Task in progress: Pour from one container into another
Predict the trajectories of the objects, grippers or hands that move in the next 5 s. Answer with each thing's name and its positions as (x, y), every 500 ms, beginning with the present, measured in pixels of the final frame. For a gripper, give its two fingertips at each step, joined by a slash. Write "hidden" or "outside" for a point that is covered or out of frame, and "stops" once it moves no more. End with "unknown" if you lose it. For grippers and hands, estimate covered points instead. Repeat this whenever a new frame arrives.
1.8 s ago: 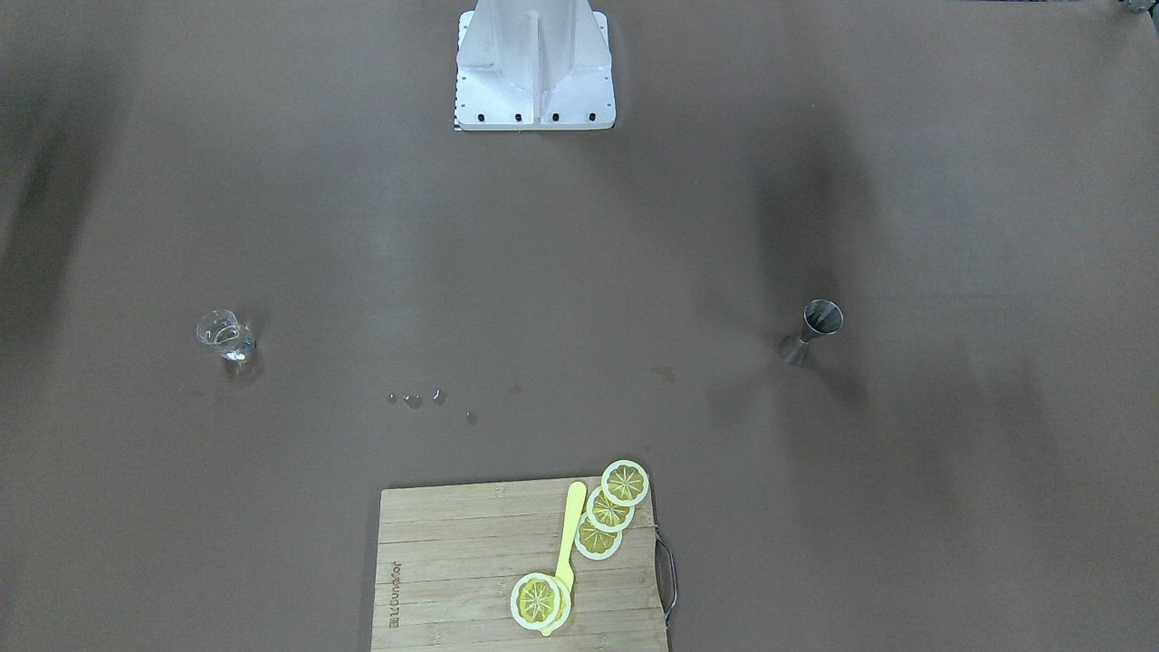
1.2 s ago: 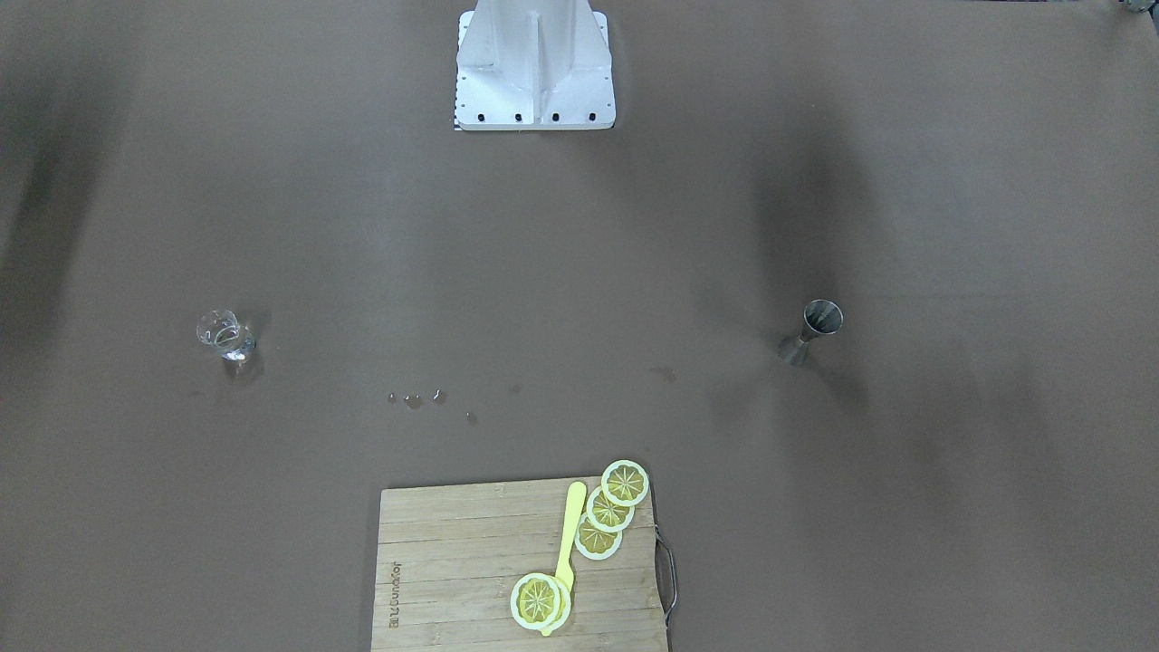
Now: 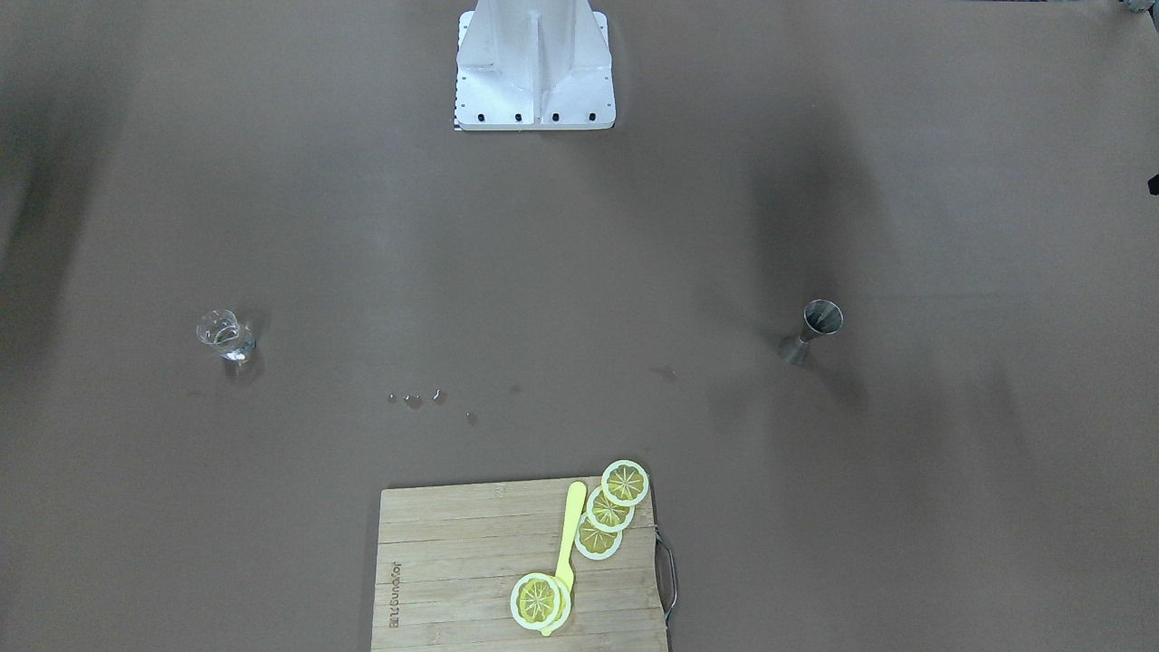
robot's left gripper: outside/(1155, 190) outside/(1148, 202) outside/(1145, 212) outside outside/(1147, 273) (1157, 320)/(1070, 293) (999, 326)/(917, 302) (903, 316)/(825, 296) (885, 303)/(814, 296) (868, 295)/(802, 294) (861, 311)/(798, 313)
robot's right gripper: outside outside outside outside outside outside (41, 245)/outside (112, 246)/(47, 299) (135, 256)/(70, 303) (184, 272)/(122, 314) (212, 280)/(150, 319)

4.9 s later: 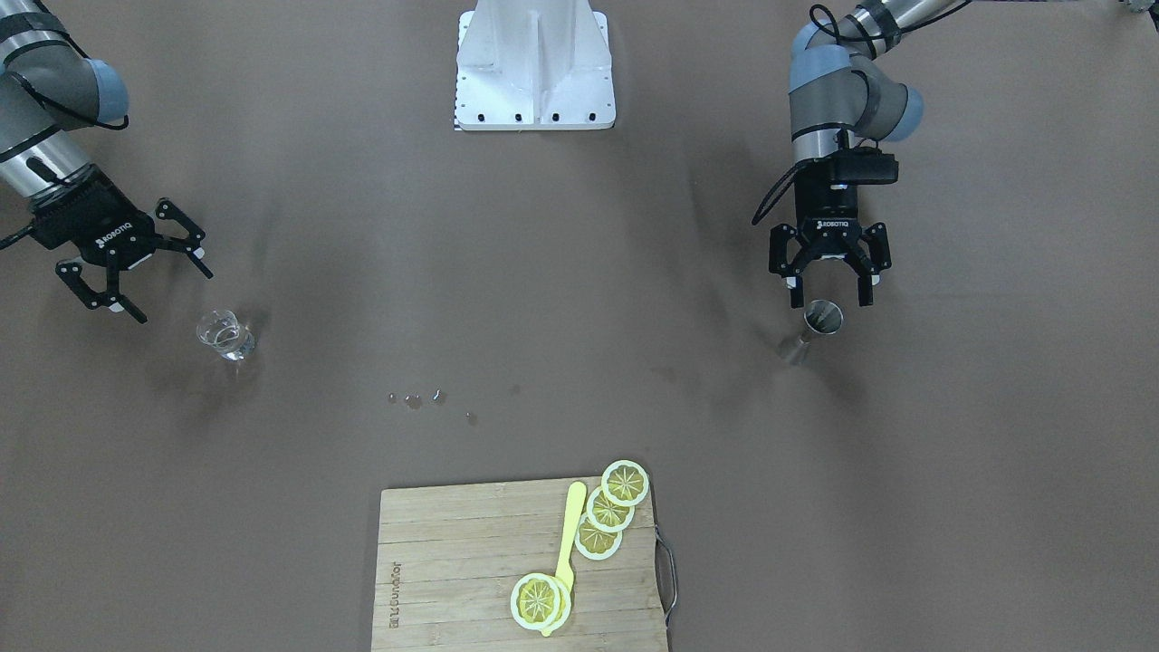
robot's left gripper: (864, 308)/(800, 310) (848, 329)/(786, 333) (847, 336)/(786, 341) (836, 345)/(799, 348) (827, 346)/(801, 348) (820, 344)/(794, 346) (819, 343)/(793, 345) (816, 344)/(797, 346) (814, 344)/(799, 345) (812, 342)/(798, 343) (800, 330)/(785, 330)
robot's right gripper: (209, 279)/(147, 319) (228, 284)/(167, 323) (242, 298)/(183, 338) (256, 298)/(201, 341) (244, 302)/(190, 346) (252, 309)/(199, 354) (255, 318)/(202, 363) (253, 326)/(202, 368) stops

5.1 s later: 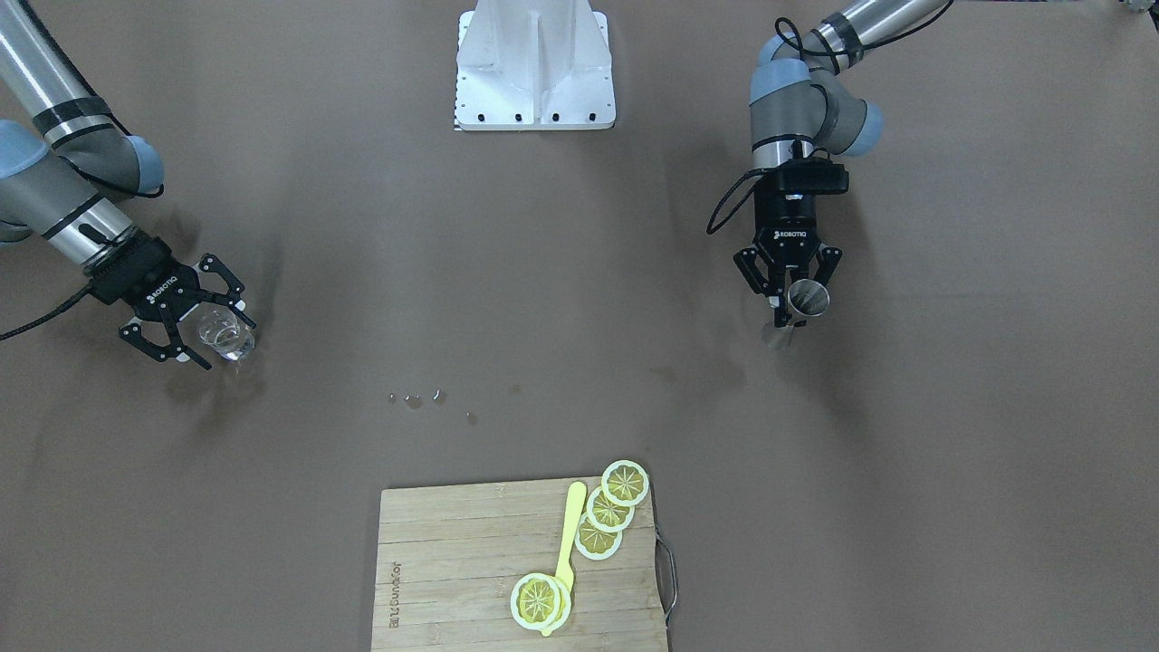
small clear glass measuring cup: (226, 335) (223, 335) (214, 331) (211, 326) (226, 318) (255, 302) (285, 285) (312, 267) (320, 244) (327, 226) (331, 226)
steel double-cone jigger: (799, 312) (759, 302) (693, 279) (627, 265) (571, 282) (525, 287) (479, 291) (438, 292) (420, 286) (406, 281) (406, 281)
robot's left gripper: (798, 328)/(783, 329) (762, 317)/(746, 316) (706, 301)/(691, 296) (623, 278)/(611, 269) (572, 302)/(563, 291) (524, 317)/(518, 304) (484, 324)/(480, 311) (443, 309)/(439, 296) (422, 302)/(419, 289) (410, 297)/(407, 285) (410, 297)/(407, 284)
robot's right gripper: (252, 329)/(211, 367) (249, 337)/(222, 361) (250, 333)/(224, 358) (240, 325)/(212, 352) (258, 317)/(232, 346) (264, 306)/(239, 337) (314, 287)/(291, 319) (342, 268)/(321, 300) (344, 236)/(324, 268) stops

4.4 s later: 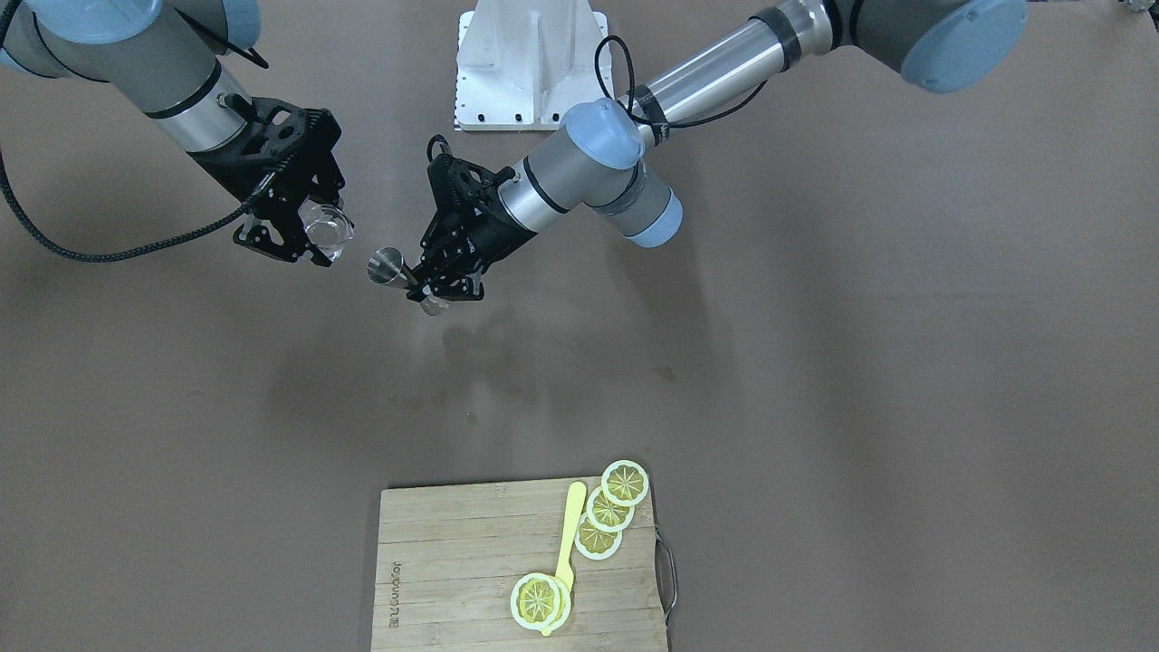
small clear glass measuring cup: (326, 226) (330, 226) (334, 226) (338, 227) (345, 231) (352, 235) (354, 239) (355, 243) (340, 248) (316, 254) (280, 256)
steel double-cone jigger: (406, 281) (406, 281) (406, 281) (406, 281) (406, 281) (406, 281) (406, 281) (406, 281) (410, 281) (416, 282) (438, 285)
robot's left gripper: (411, 298)/(408, 285) (409, 297)/(407, 284) (411, 298)/(408, 285) (411, 298)/(409, 285) (412, 298)/(409, 285) (412, 298)/(409, 285) (411, 297)/(409, 285) (411, 297)/(408, 285) (411, 298)/(408, 285) (413, 298)/(410, 285) (439, 303)/(435, 291)
robot's right gripper: (348, 234)/(329, 266) (352, 234)/(332, 266) (353, 232)/(333, 264) (355, 230)/(335, 262) (361, 227)/(341, 259) (361, 233)/(342, 265) (356, 240)/(337, 272) (365, 245)/(346, 277) (362, 249)/(344, 281) (345, 257)/(327, 289) (303, 262)/(284, 293)

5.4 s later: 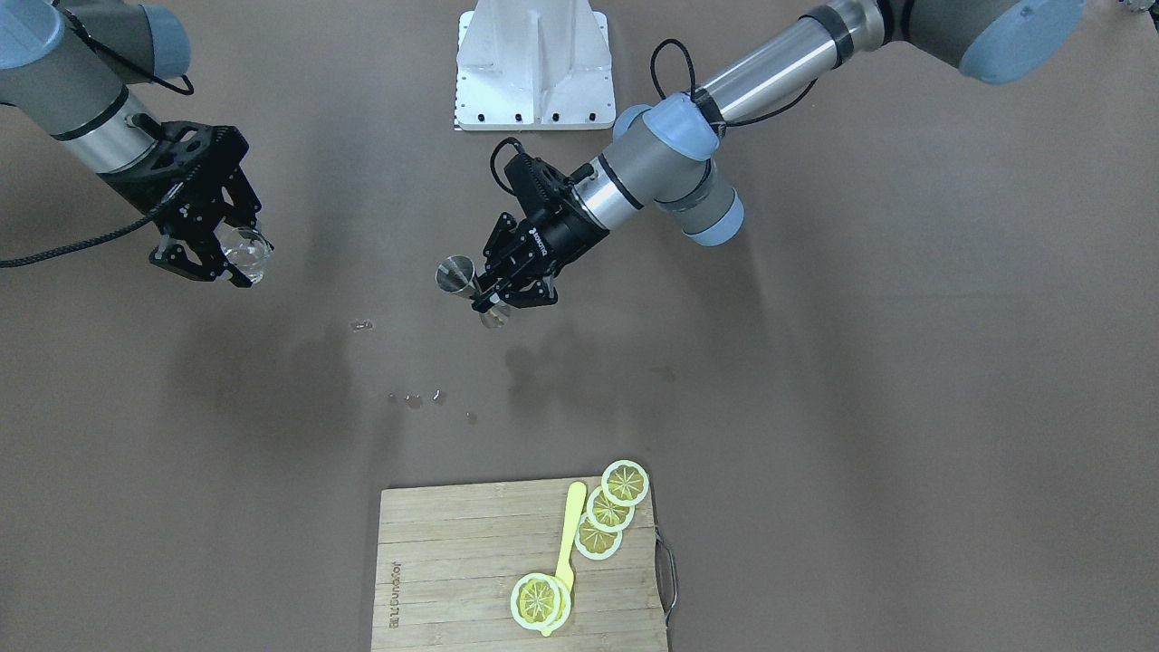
small clear glass measuring cup: (244, 254) (193, 280) (154, 293) (123, 297) (111, 301) (106, 304) (101, 307) stops
steel double-cone jigger: (471, 290) (543, 291) (627, 297) (716, 305) (771, 304) (810, 298) (850, 292) (865, 295) (865, 300) (860, 303) (855, 305)
robot's left gripper: (475, 309)/(471, 297) (544, 313)/(538, 301) (632, 318)/(623, 307) (720, 331)/(707, 321) (793, 320)/(777, 314) (838, 310)/(821, 306) (852, 305)/(837, 302) (863, 312)/(848, 310) (864, 318)/(850, 316) (863, 319)/(849, 317) (859, 320)/(838, 317)
robot's right gripper: (269, 256)/(250, 286) (225, 272)/(206, 302) (178, 295)/(156, 325) (149, 294)/(126, 322) (135, 301)/(111, 328) (127, 302)/(101, 329) (126, 303)/(101, 330) (124, 303)/(99, 330) (125, 303)/(99, 330) (125, 303)/(100, 331) (129, 287)/(81, 338)

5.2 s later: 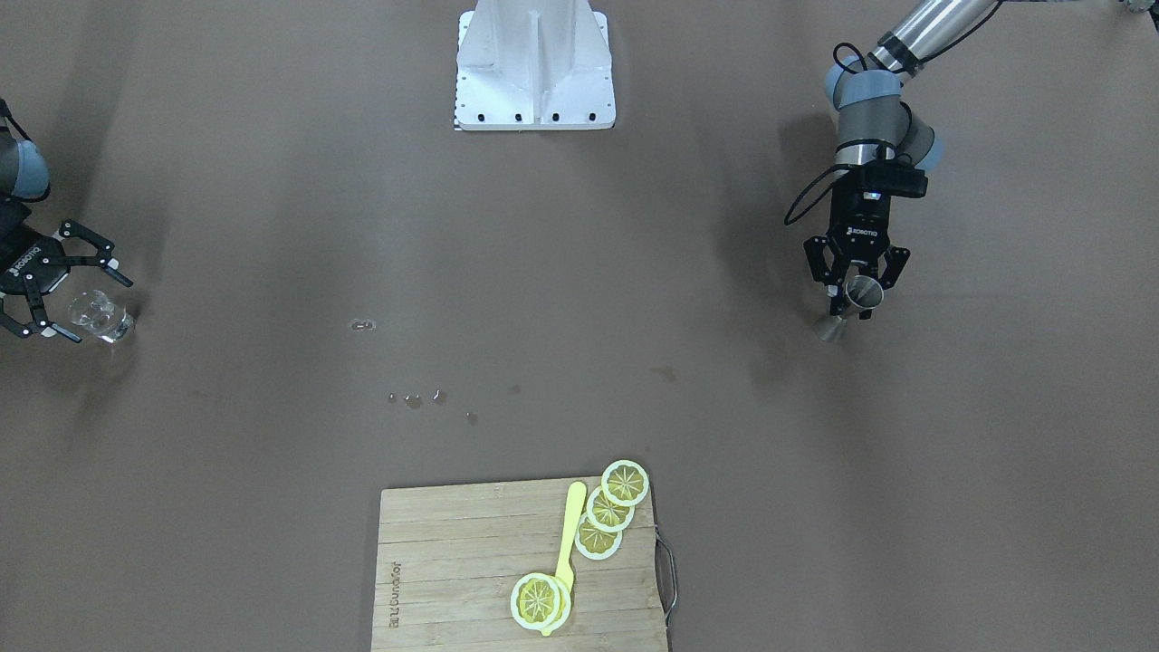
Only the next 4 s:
robot's left gripper: (864, 320)/(836, 316) (877, 316)/(825, 310) (880, 311)/(817, 302) (881, 305)/(817, 295) (894, 304)/(827, 296) (902, 315)/(831, 306) (905, 335)/(830, 323) (903, 367)/(827, 351) (925, 397)/(841, 381)
robot's right gripper: (129, 287)/(81, 338) (117, 281)/(68, 332) (69, 265)/(16, 314) (4, 262)/outside outside outside outside outside outside

